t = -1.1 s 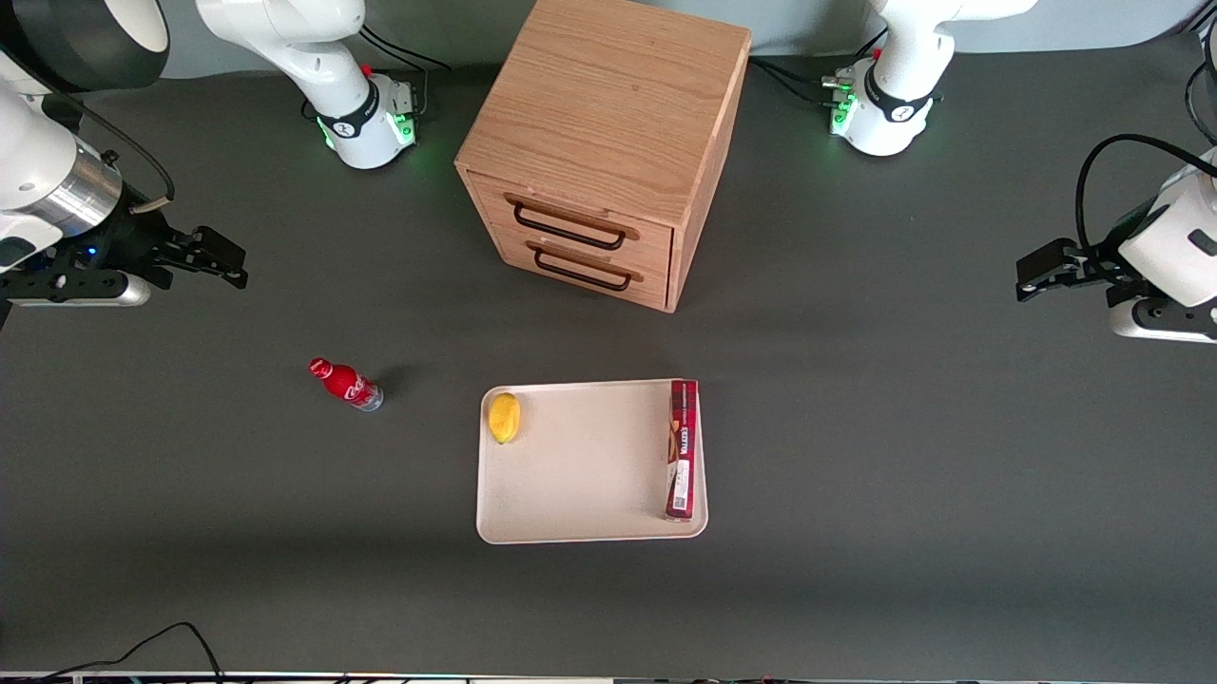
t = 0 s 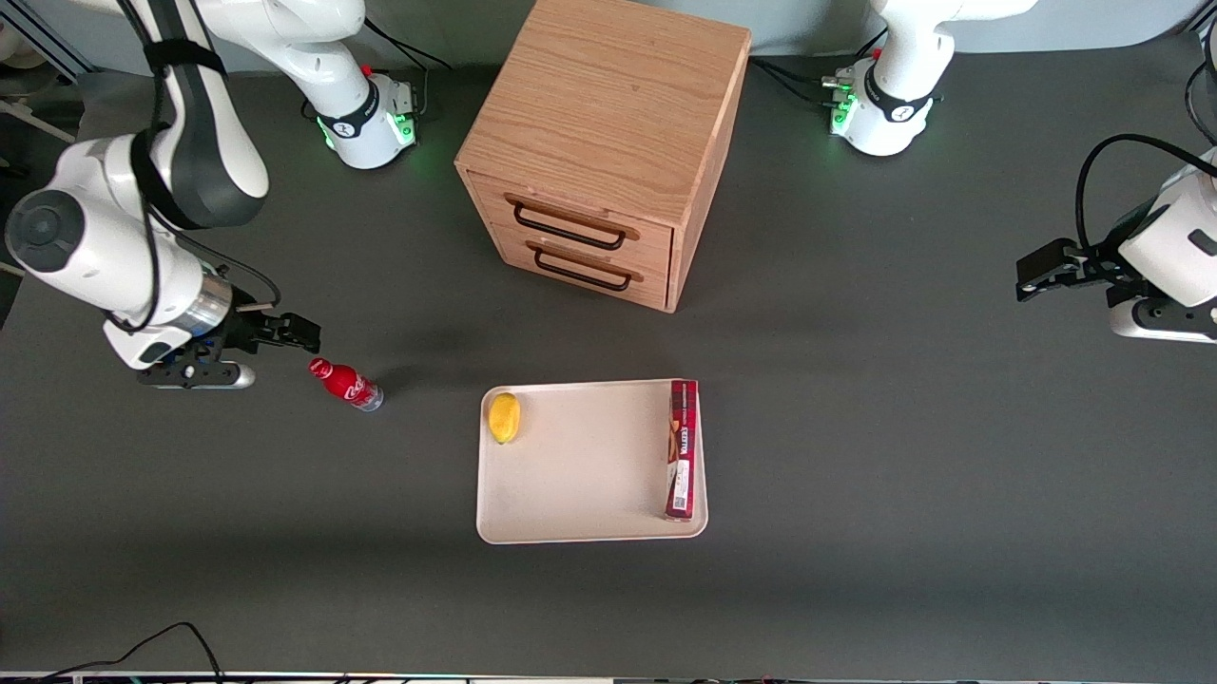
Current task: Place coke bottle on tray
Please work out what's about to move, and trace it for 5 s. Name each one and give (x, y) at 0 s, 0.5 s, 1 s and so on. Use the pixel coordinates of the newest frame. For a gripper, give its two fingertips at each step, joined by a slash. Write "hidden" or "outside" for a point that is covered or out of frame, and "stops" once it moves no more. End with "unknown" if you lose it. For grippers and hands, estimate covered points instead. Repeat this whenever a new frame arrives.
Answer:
red coke bottle: (346, 384) (346, 384) (337, 380) (310, 367) (283, 355) (261, 347) (250, 351) (378, 390) (449, 442) (498, 486) (509, 497)
gripper: (259, 348)/(316, 348) (289, 362)/(343, 361) (295, 367)/(347, 364) (315, 368)/(335, 367) (295, 362)/(314, 361) (194, 307)/(217, 307) (191, 324)/(215, 325) (344, 369)/(367, 374) (441, 407)/(463, 413) (475, 465)/(494, 471) (492, 476)/(511, 480)

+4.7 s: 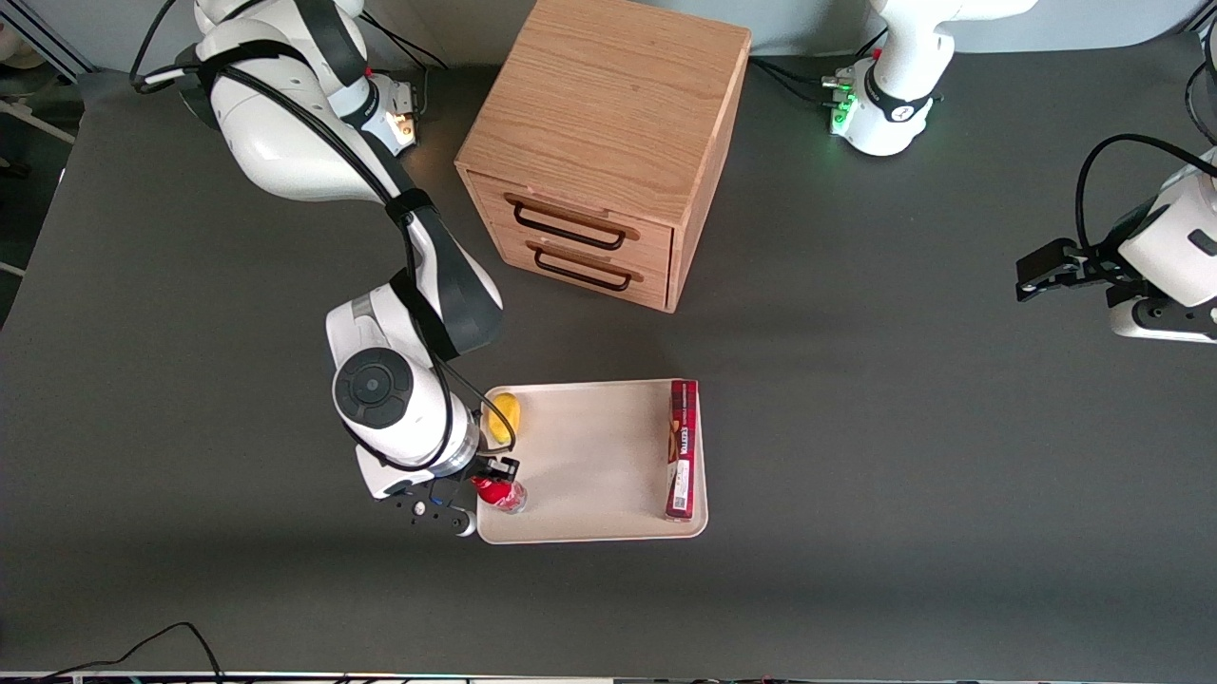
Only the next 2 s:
gripper: (479, 472)/(498, 477) (494, 479)/(512, 484) (472, 478)/(520, 490) (409, 438)/(471, 453) (257, 357)/(323, 361)

